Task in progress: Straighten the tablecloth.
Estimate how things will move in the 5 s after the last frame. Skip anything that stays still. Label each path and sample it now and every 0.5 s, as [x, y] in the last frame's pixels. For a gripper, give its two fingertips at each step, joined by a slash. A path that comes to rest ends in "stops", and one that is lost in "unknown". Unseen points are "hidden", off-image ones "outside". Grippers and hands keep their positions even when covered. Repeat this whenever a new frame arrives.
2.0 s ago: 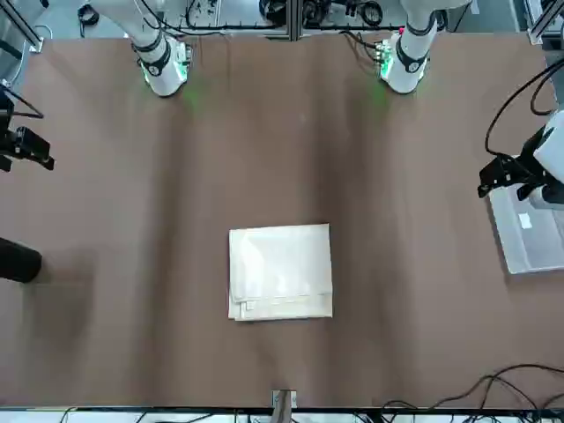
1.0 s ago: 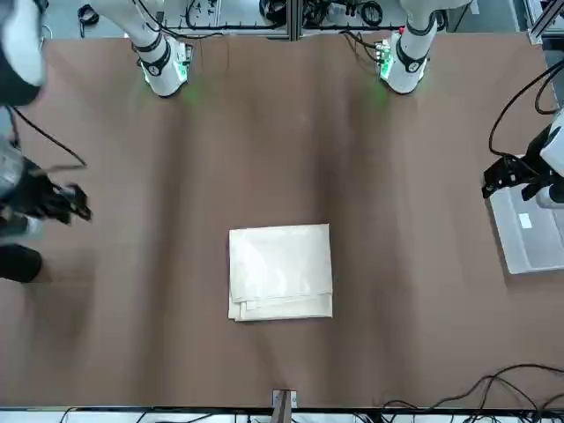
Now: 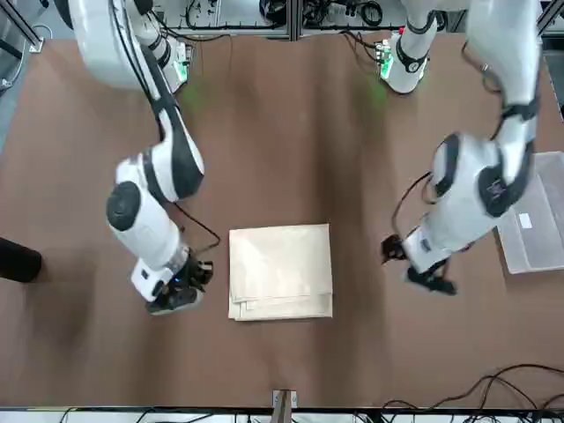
left gripper: [204, 284]/[211, 267] [217, 291]/[224, 276] [229, 298]/[236, 284] [241, 305]/[248, 293] [243, 304]/[249, 293] stops
right gripper: [384, 262]/[383, 247] [360, 274]/[358, 260] [335, 286]/[333, 273] [311, 299]/[308, 286] [313, 298]/[310, 286] [314, 297]/[312, 285] [319, 294]/[316, 284] [320, 290]/[317, 281] [321, 287]/[318, 281] [318, 275]/[315, 270] [305, 248]/[303, 243]

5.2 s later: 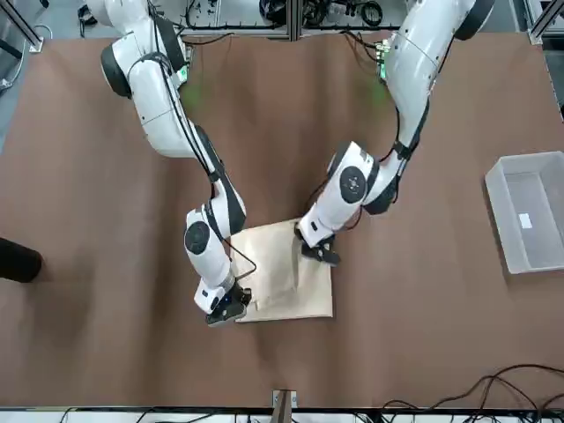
white tablecloth: [280, 269] [281, 267] [279, 258] [277, 247] [275, 238] stops
left gripper: [246, 302]/[250, 293] [246, 302]/[250, 293] [246, 302]/[250, 293] [246, 302]/[250, 293] [244, 303]/[249, 294] [241, 300]/[245, 291] [230, 282]/[233, 273] [220, 264]/[220, 256] [218, 239]/[217, 232] [225, 241]/[225, 235] [233, 241]/[233, 236]
right gripper: [299, 236]/[296, 231] [286, 226]/[285, 221] [278, 208]/[277, 204] [273, 193]/[271, 188] [271, 186]/[269, 181] [279, 189]/[276, 183] [316, 202]/[312, 194] [352, 214]/[349, 205] [375, 215]/[372, 205] [442, 205]/[440, 195] [468, 188]/[465, 178]

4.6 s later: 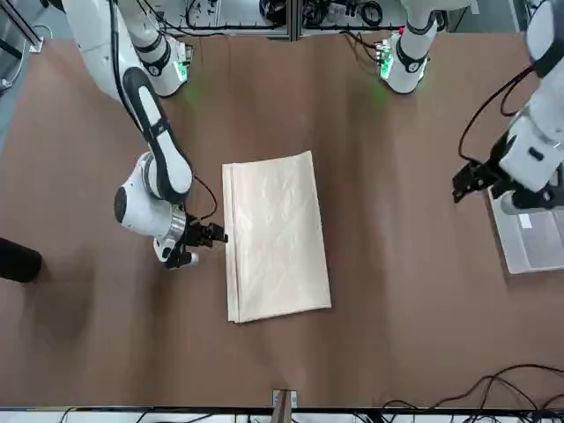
white tablecloth: [275, 237] [275, 237] [275, 237] [275, 237] [276, 237] [276, 237] [269, 240] [238, 247] [209, 253] [181, 244] [160, 235]
left gripper: [227, 241]/[227, 236] [234, 241]/[234, 236] [241, 241]/[241, 236] [242, 241]/[242, 237] [244, 242]/[244, 238] [242, 244]/[242, 239] [234, 247]/[234, 242] [203, 250]/[203, 245] [173, 251]/[173, 247] [147, 239]/[147, 234] [125, 228]/[125, 224]
right gripper: [457, 202]/[454, 192] [471, 184]/[468, 175] [482, 171]/[480, 162] [484, 175]/[482, 167] [486, 180]/[483, 171] [493, 180]/[490, 171] stops

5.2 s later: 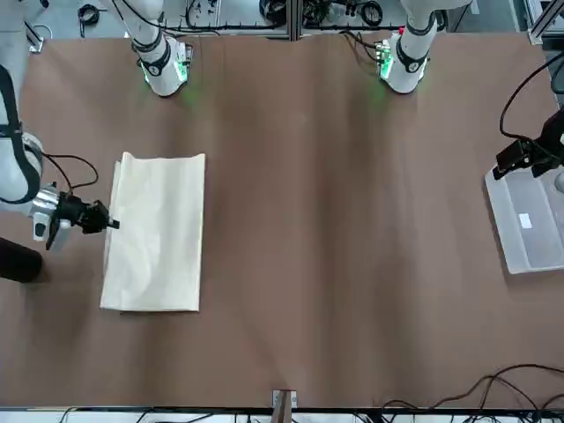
white tablecloth: [154, 234] [143, 231] stops
left gripper: [119, 226]/[119, 223] [107, 224]/[107, 221] [90, 231]/[97, 219] [58, 241]/[75, 216] [50, 228]/[72, 205] [64, 224]/[83, 206] [81, 225]/[97, 212] [91, 226]/[105, 216] [96, 228]/[109, 219] [100, 230]/[112, 221] [100, 231]/[112, 224]

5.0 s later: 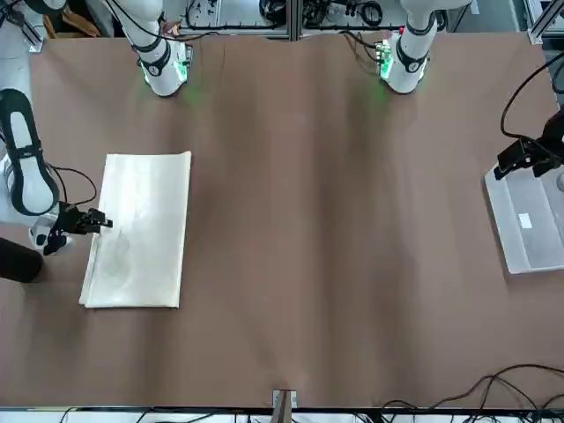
white tablecloth: [139, 231] [139, 231] [139, 231] [139, 231] [140, 230] [140, 229] [140, 229] [142, 230] [148, 228] [191, 223] [220, 220]
left gripper: [100, 231]/[112, 224] [102, 232]/[111, 227] [103, 233]/[110, 229] [106, 232]/[111, 230] [111, 229]/[115, 226] [117, 226]/[120, 223] [134, 223]/[136, 220] [170, 217]/[173, 214] [213, 198]/[216, 195] [265, 173]/[267, 168] [290, 184]/[291, 171]

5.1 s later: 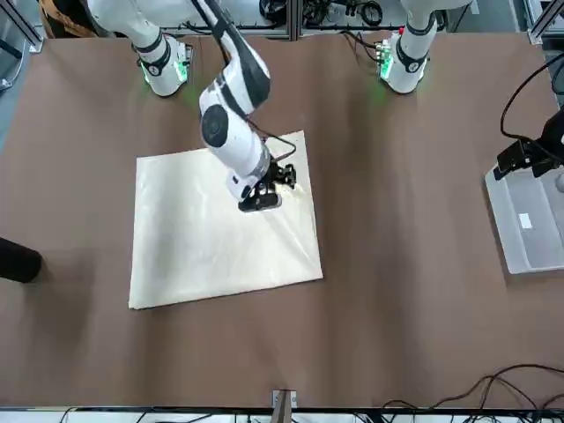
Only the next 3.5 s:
left gripper: [293, 188]/[294, 174] [239, 197]/[239, 184] [153, 197]/[154, 187] [81, 195]/[83, 187] [62, 183]/[64, 175] [54, 179]/[57, 170] stops
right gripper: [497, 180]/[494, 171] [497, 180]/[494, 171] [497, 180]/[494, 171] [496, 180]/[493, 171] [495, 181]/[493, 172] [497, 188]/[495, 179] [495, 192]/[492, 183] [495, 192]/[493, 183]

